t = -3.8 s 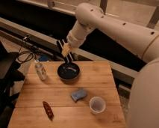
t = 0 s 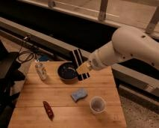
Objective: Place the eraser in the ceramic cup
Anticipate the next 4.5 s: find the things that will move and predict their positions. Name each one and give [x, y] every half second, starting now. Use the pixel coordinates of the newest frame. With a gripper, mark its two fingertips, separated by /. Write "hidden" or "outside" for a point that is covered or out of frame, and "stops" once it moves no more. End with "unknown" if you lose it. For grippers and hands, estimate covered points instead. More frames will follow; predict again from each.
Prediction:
black eraser with white stripes: [79, 65] [84, 75] [90, 86] [91, 90] [91, 89] [91, 89] [92, 91] [96, 96] [98, 101] [98, 102]
robot's right gripper: [82, 70]/[83, 69] [83, 76]/[84, 75] [88, 89]/[89, 88] [92, 93]/[93, 92] [90, 95]/[95, 92] [91, 94]/[94, 92] [91, 94]/[94, 92] [97, 101]/[99, 100] [97, 104]/[101, 103] [93, 107]/[106, 103]

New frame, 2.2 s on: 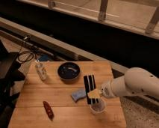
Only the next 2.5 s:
black eraser with white stripes: [91, 89] [91, 89] [93, 92] [98, 99] [98, 101] [99, 102]
robot's right gripper: [91, 94]/[93, 92] [91, 94]/[94, 92] [92, 96]/[95, 95] [98, 103]/[100, 101] [95, 106]/[102, 103] [92, 107]/[107, 102]

